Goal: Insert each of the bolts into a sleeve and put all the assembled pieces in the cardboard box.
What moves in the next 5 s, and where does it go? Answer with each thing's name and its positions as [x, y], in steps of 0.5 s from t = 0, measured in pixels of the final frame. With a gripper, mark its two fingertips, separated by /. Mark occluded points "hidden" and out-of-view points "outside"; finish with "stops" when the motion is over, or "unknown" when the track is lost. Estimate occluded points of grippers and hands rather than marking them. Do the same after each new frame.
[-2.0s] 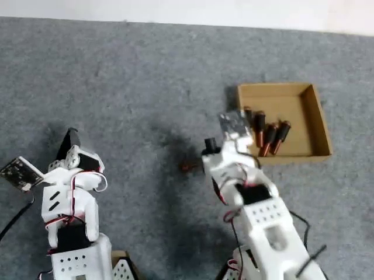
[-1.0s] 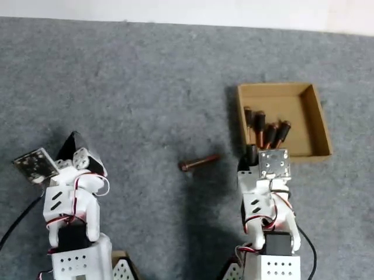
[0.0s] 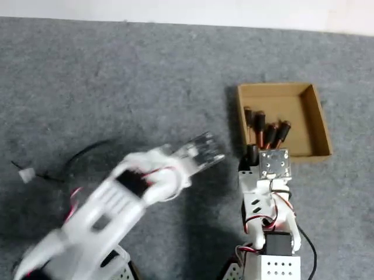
copper bolt: hidden hidden [199, 162] [199, 163] hidden hidden hidden hidden hidden [130, 154] [132, 162]
left gripper: [177, 151]/[183, 162] [188, 155]/[192, 173] [188, 156]/[192, 171] [193, 160]/[195, 168] [181, 160]/[183, 168] [168, 160]/[170, 168] [152, 175]/[154, 183] [123, 171]/[126, 178] [109, 162]/[111, 170] [119, 146]/[122, 155] [112, 135]/[123, 146]

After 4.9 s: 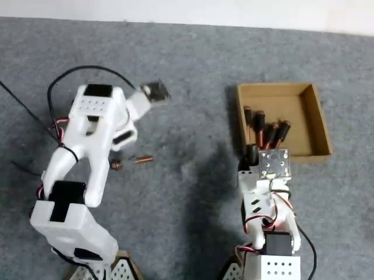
copper bolt: [132, 162] [132, 162] [132, 161] [132, 161] [130, 158] [130, 149] [143, 142] [143, 137] [159, 140] [170, 145] [172, 153]
black sleeve: [252, 155] [251, 155] [251, 155] [251, 155] [251, 155] [251, 155] [234, 157] [204, 161] [190, 165] [187, 167] [189, 169]
left gripper: [113, 134]/[122, 146] [108, 139]/[129, 144] [109, 147]/[131, 147] [111, 156]/[132, 151] [117, 157]/[129, 151] [124, 148]/[130, 143] [138, 141]/[144, 136] [141, 138]/[148, 133] [157, 141]/[164, 136] [168, 145]/[175, 140] [171, 152]/[178, 146]
right gripper: [245, 156]/[258, 155] [244, 156]/[257, 155] [244, 156]/[257, 155] [244, 156]/[257, 155] [244, 156]/[257, 155] [244, 156]/[257, 155] [228, 159]/[240, 155] [198, 165]/[209, 158] [185, 169]/[195, 161] stops

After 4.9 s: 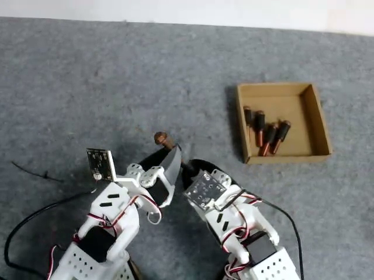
copper bolt: [172, 153] [172, 155] [184, 159] [196, 163] [204, 156] [232, 143] [254, 131] [272, 120] hidden [280, 94] [280, 94]
black sleeve: [189, 169] [189, 170] [191, 165] [192, 159] [201, 153] [230, 140] [252, 128] [270, 117] hidden [279, 101] [279, 101]
left gripper: [171, 152]/[178, 146] [171, 153]/[178, 147] [169, 157]/[192, 155] [167, 162]/[205, 164] [136, 140]/[166, 125] [128, 137]/[158, 121] [125, 136]/[154, 120] stops
right gripper: [183, 171]/[193, 162] [184, 172]/[193, 162] [185, 166]/[195, 156] [185, 159]/[196, 150] [193, 153]/[205, 144] [222, 139]/[234, 134] [245, 128]/[257, 125] [264, 120]/[276, 118] [273, 120]/[288, 121] [252, 130]/[276, 129] [243, 139]/[274, 138]

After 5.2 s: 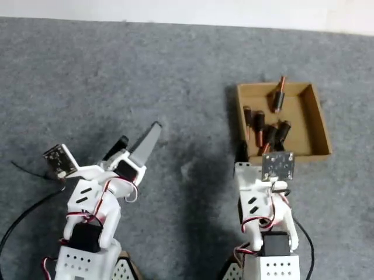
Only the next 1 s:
left gripper: [125, 138]/[158, 123] [125, 165]/[170, 167] [120, 183]/[167, 187]
right gripper: [243, 142]/[277, 142] [237, 187]/[265, 184] [250, 198]/[266, 199]

